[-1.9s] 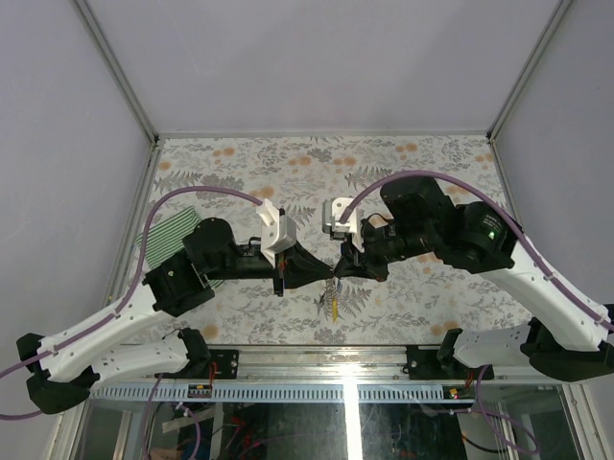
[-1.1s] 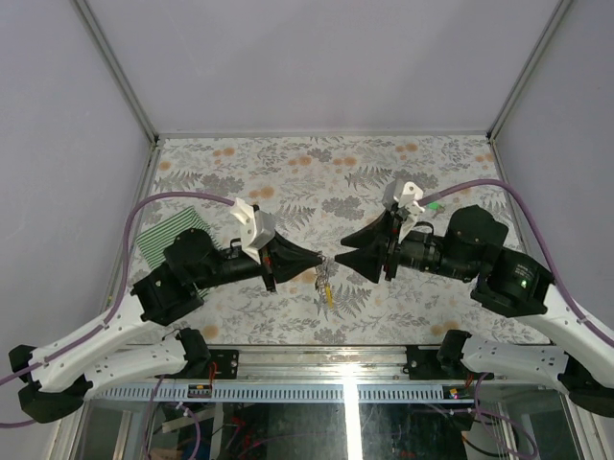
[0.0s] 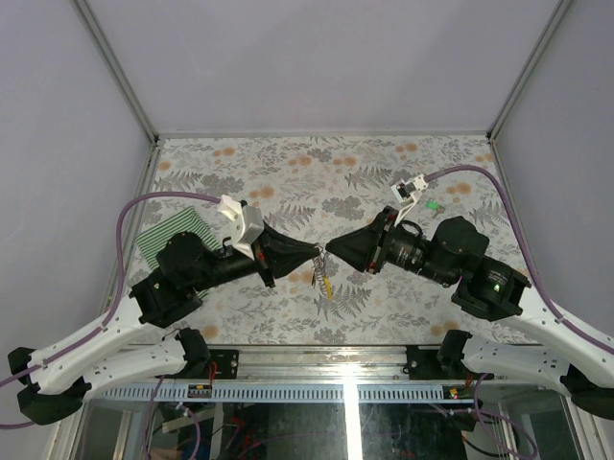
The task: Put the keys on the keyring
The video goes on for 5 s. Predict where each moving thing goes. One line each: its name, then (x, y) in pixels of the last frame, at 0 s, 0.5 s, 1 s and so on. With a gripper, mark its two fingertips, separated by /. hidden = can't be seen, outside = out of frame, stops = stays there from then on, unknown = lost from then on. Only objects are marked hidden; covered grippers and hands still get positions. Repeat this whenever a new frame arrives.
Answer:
large keyring with yellow grip: (322, 272) (318, 272) (318, 271) (315, 271) (315, 273) (319, 275) (333, 278) (328, 287) (323, 291) stops
key with blue tag: (324, 261) (323, 260) (323, 260) (323, 261) (320, 263) (323, 266) (337, 270) (331, 279) (329, 284) stops
robot's left gripper: (320, 249)/(320, 250) (320, 248)/(320, 248) (320, 247)/(320, 248) (319, 248)/(320, 248) (318, 248)/(319, 249) (324, 251)/(324, 252) (341, 253)/(341, 253) (334, 259)/(334, 260) (330, 268)/(331, 268) stops
robot's right gripper: (326, 244)/(330, 241) (327, 246)/(327, 246) (328, 247)/(328, 247) (323, 248)/(323, 248) (334, 248)/(339, 242) (337, 254)/(344, 237) (335, 270)/(340, 251) (329, 278)/(331, 259) (333, 278)/(333, 261) (328, 279)/(328, 268) (327, 275)/(327, 271)

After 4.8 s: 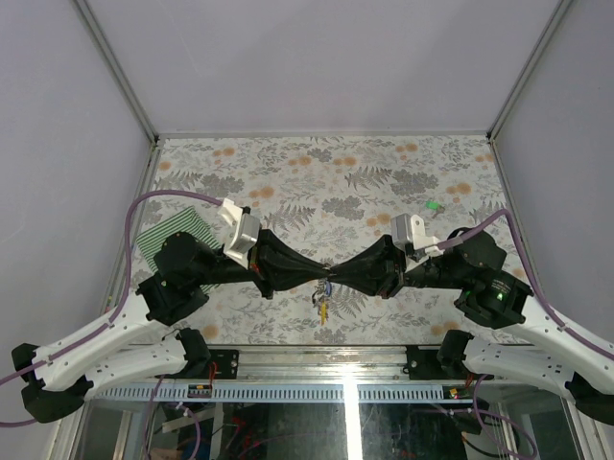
large keyring with yellow grip: (323, 294) (319, 295) (325, 292) (335, 287) (337, 289) (335, 291) (333, 292) (323, 283) (321, 278) (322, 277) (324, 275)
key with blue tag: (328, 286) (327, 287) (333, 284) (338, 281) (340, 281) (339, 281) (339, 282) (327, 273) (324, 268) stops
robot's left gripper: (329, 271)/(329, 271) (329, 271)/(329, 271) (328, 267)/(328, 276) (329, 262)/(330, 272) (335, 264)/(336, 273) (339, 267)/(340, 274) (340, 273)/(340, 273) (327, 261)/(327, 261) (321, 254)/(321, 254) stops
robot's right gripper: (327, 276)/(327, 270) (327, 274)/(327, 274) (333, 272)/(333, 272) (339, 268)/(339, 268) (341, 269)/(341, 269) (340, 271)/(340, 271) (340, 271)/(340, 271) (338, 255)/(343, 243) (326, 251)/(331, 243) stops

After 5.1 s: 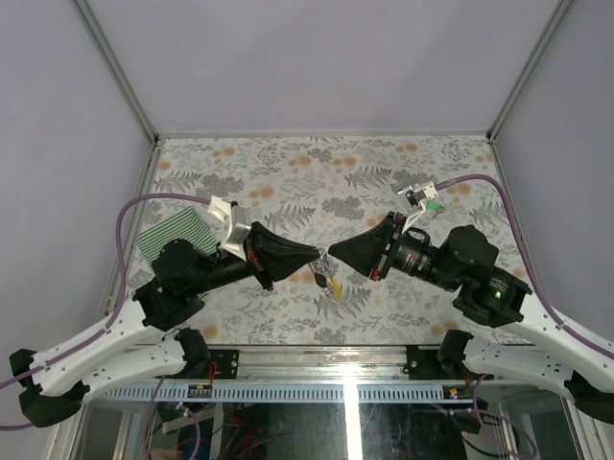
large keyring with yellow grip: (325, 274) (325, 273) (324, 277) (324, 282) (328, 294) (326, 295) (326, 294) (329, 294) (330, 294) (332, 293) (322, 280)
key with blue tag: (325, 264) (324, 266) (324, 268) (326, 272) (332, 285) (331, 285) (331, 283) (334, 284) (337, 284) (337, 282) (325, 268)
robot's left gripper: (321, 252)/(321, 252) (321, 252)/(321, 252) (324, 254)/(324, 254) (324, 257)/(324, 257) (331, 273)/(331, 273) (330, 272)/(330, 273) (330, 271)/(330, 271) (330, 270)/(330, 270) (331, 270)/(331, 270) (335, 270)/(335, 271) (324, 253)/(324, 253)
robot's right gripper: (329, 247)/(329, 247) (329, 248)/(329, 248) (324, 250)/(324, 250) (350, 248)/(354, 241) (342, 273)/(344, 259) (336, 291)/(337, 270) (327, 290)/(328, 271) (326, 281)/(326, 275) (329, 276)/(329, 275) (333, 277)/(333, 275) (350, 259)/(367, 237)

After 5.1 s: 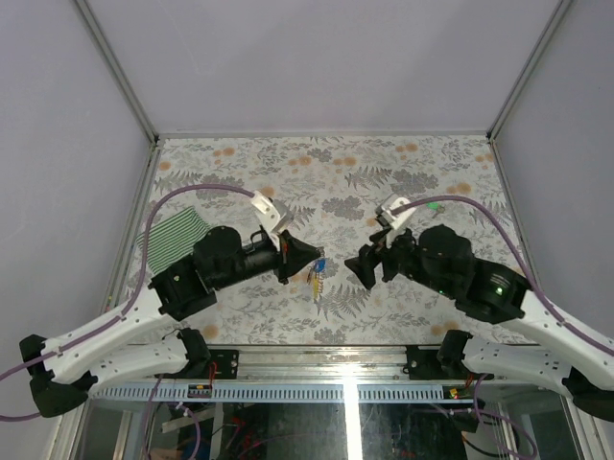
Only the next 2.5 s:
large keyring with yellow grip: (318, 275) (314, 272) (325, 264) (340, 257) stops
key with blue tag: (320, 263) (311, 266) (322, 265) (336, 265) (338, 273) (338, 273)
robot's left gripper: (321, 252)/(321, 252) (311, 254)/(311, 254) (315, 258)/(315, 258) (329, 258)/(331, 259) (310, 255)/(318, 260) (254, 239)/(279, 249)
robot's right gripper: (345, 260)/(369, 238) (354, 248)/(385, 235) (371, 245)/(401, 243) (375, 253)/(404, 249) (384, 256)/(414, 252) (406, 251)/(438, 247)

